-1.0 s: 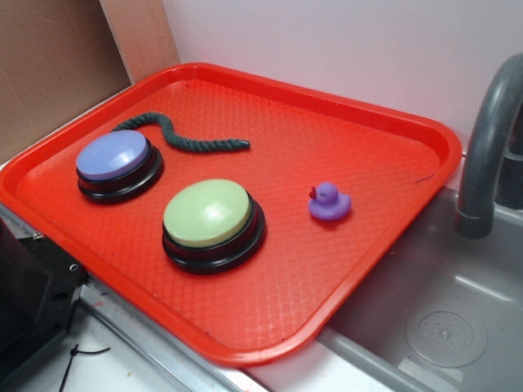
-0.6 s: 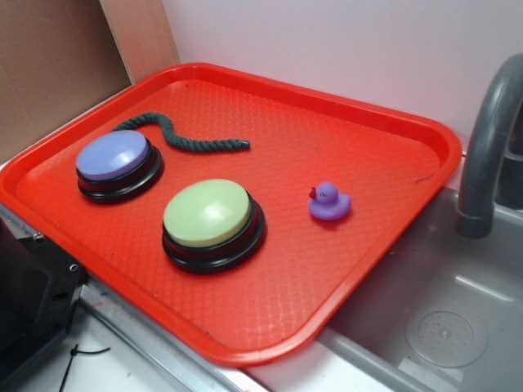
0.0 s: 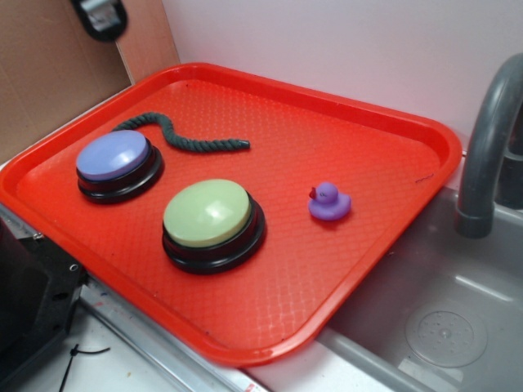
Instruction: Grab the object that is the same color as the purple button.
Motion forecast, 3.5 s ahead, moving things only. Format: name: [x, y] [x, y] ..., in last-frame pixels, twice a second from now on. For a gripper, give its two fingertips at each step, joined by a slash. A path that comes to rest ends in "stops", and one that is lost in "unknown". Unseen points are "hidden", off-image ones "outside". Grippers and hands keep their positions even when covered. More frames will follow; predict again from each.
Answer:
purple rubber duck: [330, 203] [330, 203] [330, 203] [330, 203] [330, 203] hidden [293, 185] [228, 88]
robot's right gripper: outside/[125, 25] [214, 42]/[219, 81] [282, 95]/[287, 136] [316, 162]/[318, 205] [335, 187]/[337, 229] [343, 197]/[346, 230] [300, 170]/[312, 196] [196, 61]/[219, 76]

